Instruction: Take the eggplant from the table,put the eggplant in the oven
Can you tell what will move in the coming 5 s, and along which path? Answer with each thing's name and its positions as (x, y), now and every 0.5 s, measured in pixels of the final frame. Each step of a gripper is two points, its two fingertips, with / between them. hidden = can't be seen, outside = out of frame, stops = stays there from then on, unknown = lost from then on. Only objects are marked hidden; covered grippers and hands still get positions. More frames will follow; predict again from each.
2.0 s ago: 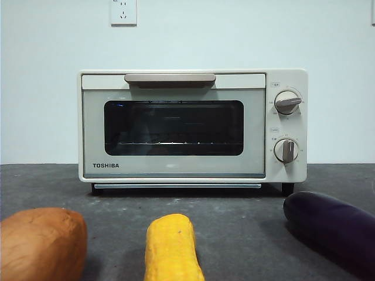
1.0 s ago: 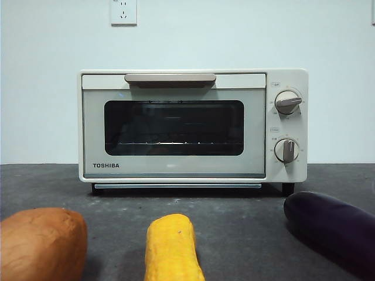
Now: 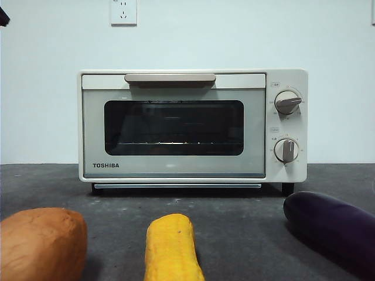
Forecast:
purple eggplant: (343, 231) (343, 231) (343, 231) (342, 231) (340, 216) (348, 114) (358, 66) (359, 41) (339, 32) (279, 49) (203, 107)
oven door with glass window: (174, 125) (174, 125) (174, 125) (174, 125) (174, 125) (174, 125) (174, 125) (172, 126) (168, 164) (166, 190) (166, 190)
left gripper: (7, 25)/(9, 21) (21, 23)/(23, 19) (25, 24)/(27, 20) (25, 25)/(28, 21) (37, 32)/(40, 28) (98, 41)/(101, 38) (142, 64)/(145, 61) (158, 83)/(162, 81) (147, 96)/(152, 94) (95, 37)/(100, 34) outside
right gripper: outside outside (338, 152)/(374, 151) (313, 219)/(369, 215) (314, 230)/(359, 222) (333, 121)/(374, 118) (358, 80)/(374, 79) (359, 56)/(374, 55) (324, 31)/(354, 23) (254, 28)/(292, 26) (182, 112)/(194, 100)

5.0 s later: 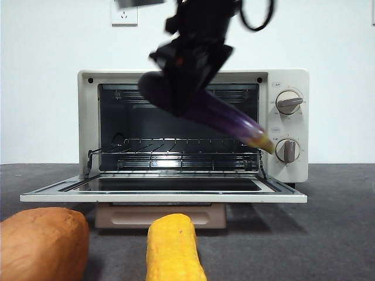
purple eggplant: (200, 109) (178, 128) (187, 133) (191, 135) (191, 135) (191, 135) (191, 135) (191, 135) (191, 134) (193, 129) (193, 125)
oven door with glass window: (166, 190) (166, 190) (166, 190) (166, 190) (166, 190) (166, 190) (166, 190) (166, 190) (165, 187) (166, 164) (174, 128)
left gripper: outside outside outside outside outside (16, 177)/(22, 174) (26, 202)/(30, 198) (34, 213)/(37, 208) (41, 210)/(45, 204) (51, 178)/(55, 174) (73, 104)/(74, 102)
right gripper: (179, 115)/(190, 103) (159, 137)/(170, 126) (148, 137)/(163, 126) (141, 135)/(158, 125) (187, 73)/(195, 66) outside outside outside outside outside outside

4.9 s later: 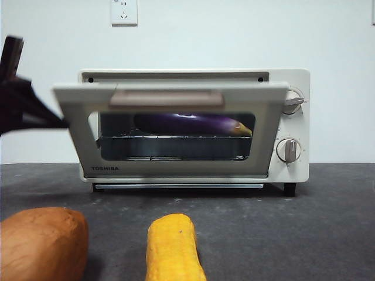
purple eggplant: (192, 123) (196, 129) (199, 129) (195, 129) stops
left gripper: (67, 126)/(69, 123) (82, 55)/(84, 53) (76, 19)/(79, 16) outside outside (29, 27)/(32, 22) outside outside outside outside outside

